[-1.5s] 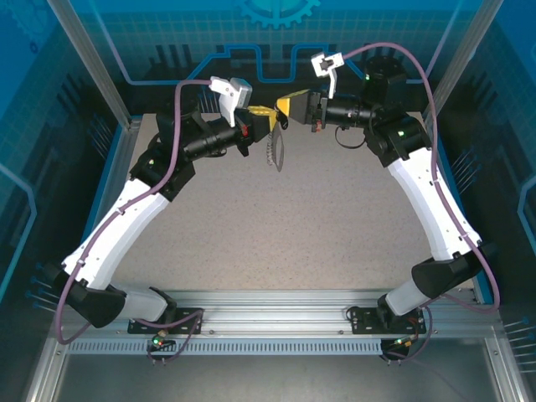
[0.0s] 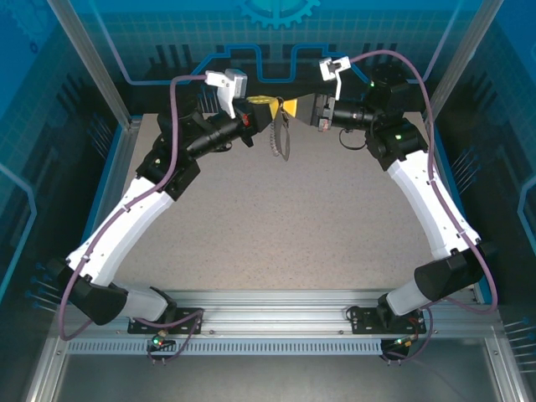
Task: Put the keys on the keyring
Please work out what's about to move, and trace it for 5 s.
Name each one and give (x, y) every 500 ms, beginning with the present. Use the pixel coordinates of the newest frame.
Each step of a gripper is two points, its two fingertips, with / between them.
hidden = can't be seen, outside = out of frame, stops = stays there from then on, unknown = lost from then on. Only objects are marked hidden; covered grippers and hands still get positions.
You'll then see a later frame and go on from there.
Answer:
keyring with metal holder plate: (280, 131) (278, 124) (276, 116) (276, 111) (276, 107) (276, 104) (270, 101) (275, 102) (282, 104) stops
silver key: (285, 116) (284, 108) (284, 100) (284, 96) (284, 93) (285, 90) (280, 95) (285, 96) (289, 95) stops
robot's left gripper: (276, 102)/(277, 102) (277, 85)/(277, 85) (279, 86)/(279, 86) (273, 79)/(273, 79) (279, 75)/(279, 75) stops
robot's right gripper: (286, 107)/(286, 107) (311, 100)/(315, 103) (316, 76)/(319, 79) (292, 85)/(293, 86) (286, 91)/(288, 92) (287, 94)/(287, 94) (281, 100)/(281, 100) (287, 111)/(289, 111) (316, 90)/(318, 92) (294, 69)/(297, 70) (285, 71)/(286, 71)

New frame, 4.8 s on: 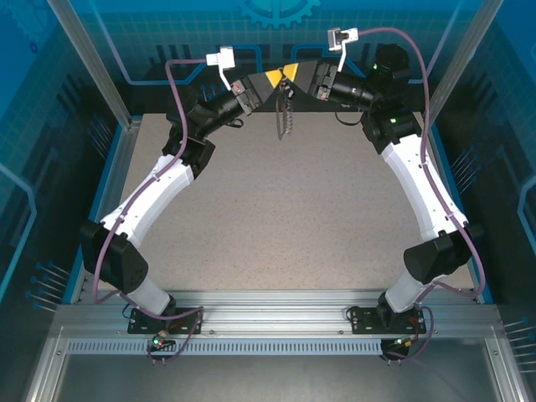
keyring with metal holder plate: (284, 107) (283, 107) (285, 105) (289, 108) (283, 118) (281, 127) (285, 124) (288, 120) (287, 117) (286, 114) (282, 101)
silver key: (289, 94) (287, 93) (290, 90) (297, 97) (294, 105) (288, 110) (289, 108) (291, 106) (290, 101) (290, 97) (288, 94)
robot's left gripper: (279, 73)/(279, 73) (279, 73)/(279, 73) (275, 74)/(277, 73) (260, 73)/(266, 74) (272, 86)/(276, 87) (279, 93)/(283, 94) (284, 95)/(284, 95) (283, 93)/(283, 93) (282, 89)/(282, 89) (281, 84)/(282, 84) (282, 84)/(282, 84)
robot's right gripper: (286, 71)/(288, 72) (284, 72)/(285, 73) (287, 72)/(287, 72) (298, 75)/(298, 75) (290, 92)/(290, 92) (286, 94)/(286, 94) (285, 94)/(285, 94) (287, 89)/(291, 87) (301, 101)/(307, 99) (290, 107)/(297, 103) (282, 103)/(287, 99)

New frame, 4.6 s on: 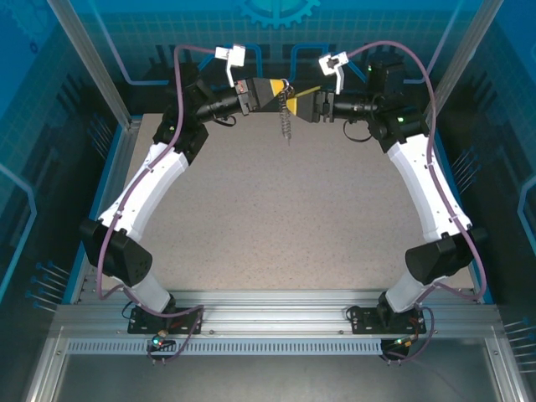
keyring with metal holder plate: (286, 114) (282, 101) (282, 103) (292, 121) (283, 107) (281, 111) (276, 114) (272, 116) (276, 114) stops
robot's right gripper: (288, 104)/(295, 100) (282, 103)/(287, 100) (288, 109)/(288, 109) (290, 109)/(290, 109) (300, 114)/(305, 112) (305, 83)/(309, 83) (286, 89)/(287, 88) (278, 95)/(278, 95) (302, 96)/(303, 96) (303, 72)/(307, 71) (285, 76)/(289, 75)

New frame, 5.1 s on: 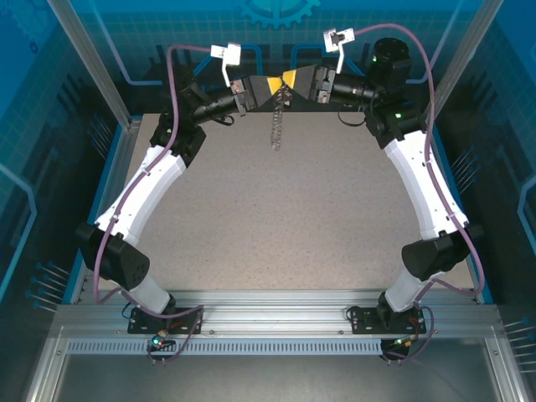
keyring with metal holder plate: (277, 117) (274, 112) (279, 112) (278, 122) (276, 131) (274, 134) (279, 133) (277, 135) (278, 132) (281, 127) (284, 124)
silver key: (286, 98) (286, 99) (286, 99) (290, 107) (291, 115) (283, 122) (282, 120) (283, 119) (283, 118) (286, 112) (289, 107)
robot's left gripper: (280, 81)/(280, 81) (279, 82)/(280, 82) (279, 82)/(279, 82) (266, 80)/(269, 81) (268, 94)/(271, 96) (269, 98)/(271, 100) (272, 103)/(275, 104) (277, 106)/(278, 106) (278, 105)/(278, 105) (279, 97)/(279, 97) (285, 94)/(285, 94)
robot's right gripper: (285, 77)/(288, 76) (283, 83)/(284, 82) (284, 83)/(284, 83) (296, 87)/(296, 87) (286, 104)/(286, 104) (280, 108)/(280, 108) (280, 106)/(280, 106) (280, 105)/(280, 105) (281, 104)/(281, 104) (303, 94)/(309, 92) (292, 120)/(303, 116)

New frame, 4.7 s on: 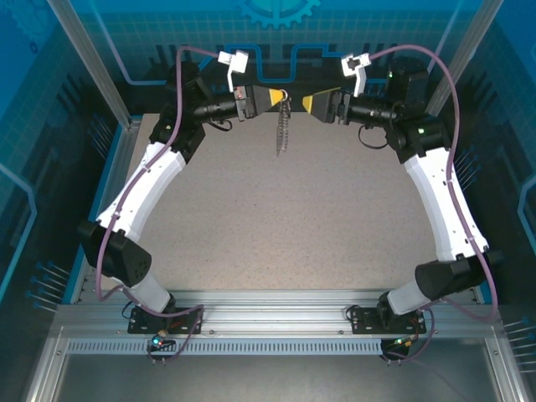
keyring with metal holder plate: (283, 125) (284, 124) (285, 123) (284, 122) (278, 120) (266, 110) (272, 112) (280, 116) (279, 116) (281, 117) (282, 119)
robot's right gripper: (305, 102)/(314, 99) (293, 120)/(305, 117) (292, 109)/(303, 106) (293, 110)/(293, 110) (289, 114)/(289, 114) (280, 111)/(280, 111) (278, 113)/(278, 113) (314, 106)/(319, 105) (302, 82)/(306, 82) (291, 83)/(294, 83) (289, 88)/(289, 88)

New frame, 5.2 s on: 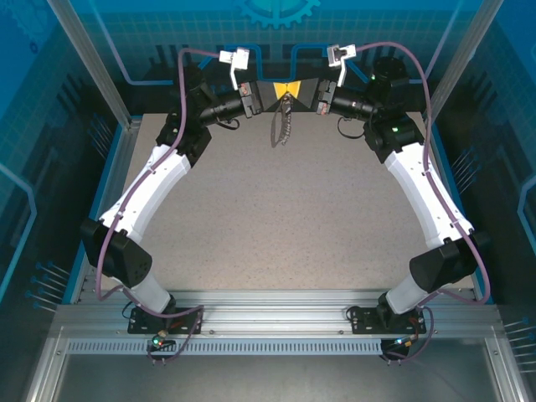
keyring with metal holder plate: (281, 118) (286, 122) (287, 128) (283, 135) (284, 140) (282, 139) (281, 139) (283, 131) (283, 128) (283, 127) (280, 120)
silver key: (286, 103) (291, 109) (292, 115) (289, 122) (287, 125) (286, 125) (286, 124) (289, 116) (289, 112) stops
robot's left gripper: (286, 88)/(286, 88) (272, 84)/(276, 85) (272, 93)/(275, 95) (275, 105)/(278, 106) (279, 108)/(281, 110) (281, 109)/(281, 110) (282, 109)/(282, 109) (283, 101)/(283, 101) (282, 97)/(282, 97) stops
robot's right gripper: (289, 88)/(289, 88) (297, 84)/(297, 84) (291, 101)/(291, 101) (287, 110)/(287, 110) (285, 111)/(285, 111) (284, 110)/(284, 110) (284, 109)/(285, 107) (302, 111)/(306, 109) (294, 114)/(300, 111) (287, 115)/(294, 113) (285, 119)/(293, 116)

